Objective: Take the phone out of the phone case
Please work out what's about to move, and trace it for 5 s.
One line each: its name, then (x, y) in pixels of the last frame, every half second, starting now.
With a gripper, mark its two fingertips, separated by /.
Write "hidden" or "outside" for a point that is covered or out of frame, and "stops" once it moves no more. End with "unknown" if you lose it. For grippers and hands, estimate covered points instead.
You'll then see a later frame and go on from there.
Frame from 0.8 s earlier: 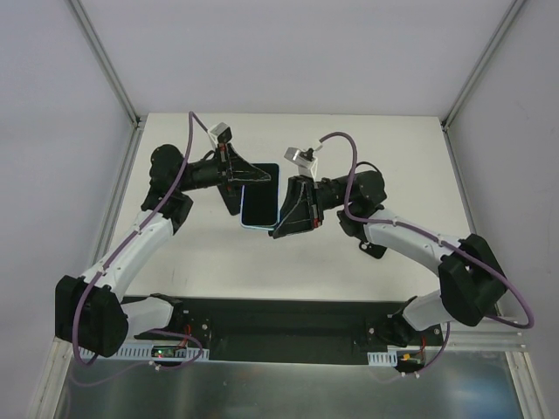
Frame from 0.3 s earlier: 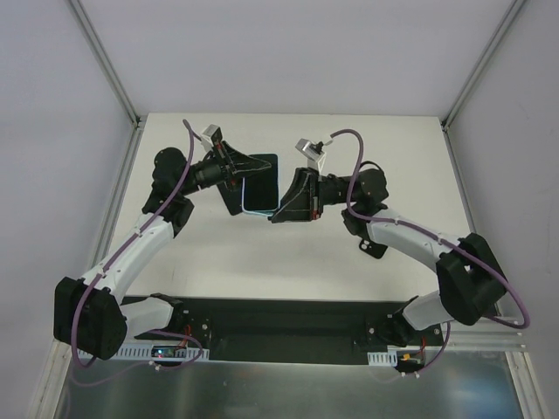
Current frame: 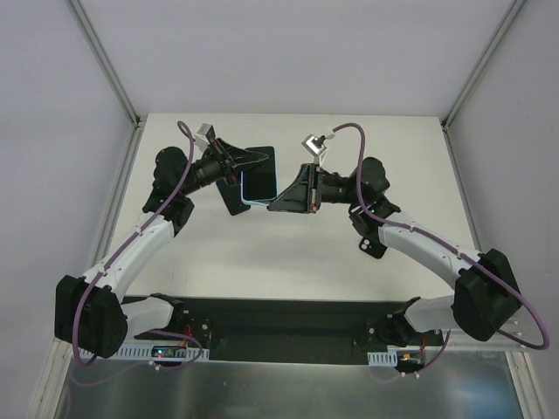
teal phone: (259, 175) (255, 173) (258, 175) (253, 175) (296, 191) (319, 223) (312, 232) (308, 232) stops
light blue phone case: (259, 176) (255, 174) (258, 176) (253, 176) (299, 192) (321, 223) (314, 232) (310, 232) stops
robot's left gripper: (269, 161)/(269, 159) (264, 159)/(264, 157) (265, 162)/(265, 160) (260, 163)/(260, 161) (276, 214)/(284, 197) (272, 235)/(286, 221) (267, 244)/(284, 234) (276, 246)/(292, 239) (292, 239)/(307, 236) (297, 239)/(308, 238) (305, 238)/(306, 238)
robot's right gripper: (268, 203)/(268, 203) (261, 197)/(261, 199) (265, 183)/(265, 187) (258, 182)/(258, 183) (300, 194)/(301, 194) (331, 228)/(333, 228) (316, 232)/(317, 232) (313, 233)/(314, 233) stops

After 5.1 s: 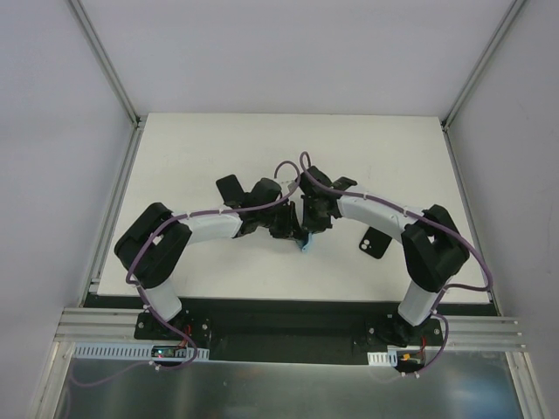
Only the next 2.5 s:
teal phone: (306, 232) (302, 237) (294, 202) (289, 205) (291, 210) (292, 214)
light blue phone case: (308, 232) (316, 237) (333, 234) (338, 227) stops
robot's left gripper: (304, 238)/(305, 238) (298, 240)/(299, 240) (284, 204)/(285, 204) (280, 205)/(282, 204) (279, 205)/(284, 203) (270, 206)/(278, 204)
robot's right gripper: (308, 233)/(309, 233) (317, 242)/(318, 242) (339, 242)/(340, 242) (330, 226)/(351, 234) (354, 221)/(382, 232) (388, 233)/(421, 245)

